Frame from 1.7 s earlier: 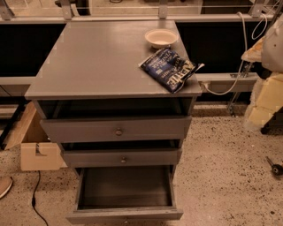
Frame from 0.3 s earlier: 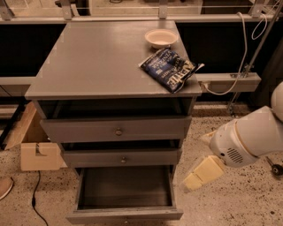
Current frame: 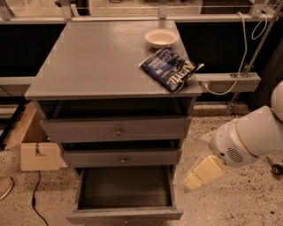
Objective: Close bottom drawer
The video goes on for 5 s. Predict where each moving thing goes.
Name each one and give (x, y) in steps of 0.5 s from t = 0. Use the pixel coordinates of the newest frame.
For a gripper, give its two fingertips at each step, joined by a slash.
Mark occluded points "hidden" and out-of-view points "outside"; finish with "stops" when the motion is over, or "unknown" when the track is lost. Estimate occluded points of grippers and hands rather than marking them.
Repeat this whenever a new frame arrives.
robot gripper with yellow fingers: (200, 138)/(183, 190) (193, 153)/(177, 199) (181, 166)/(169, 205) (171, 177)/(162, 212) (170, 183)/(161, 218) (168, 190)/(161, 223) (165, 204)/(161, 224) (161, 218)/(160, 224) (159, 224)/(159, 224) stops

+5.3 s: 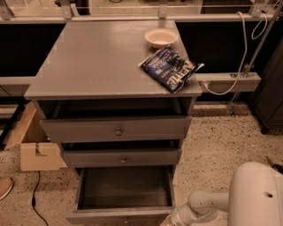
gray wooden drawer: (126, 192) (126, 192) (126, 192) (126, 185) (126, 180) (126, 177) (126, 176) (126, 176) (126, 175) (126, 171) (126, 168)
robot gripper with yellow fingers: (158, 224)/(157, 224) (159, 223)/(158, 224) (158, 222)/(158, 224) (155, 212)/(156, 215) (152, 207)/(153, 209) (149, 208)/(150, 210) (148, 208)/(149, 210) (147, 206)/(148, 212) (146, 199)/(148, 216) (146, 194)/(148, 211) (148, 191)/(149, 201)

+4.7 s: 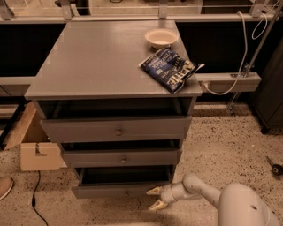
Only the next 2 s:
gray wooden drawer: (126, 170) (126, 167) (126, 164) (126, 162) (126, 159)
robot gripper with yellow fingers: (146, 193)/(149, 209) (148, 191)/(149, 196) (150, 188)/(151, 190) (152, 186)/(152, 188) (154, 183)/(154, 186)

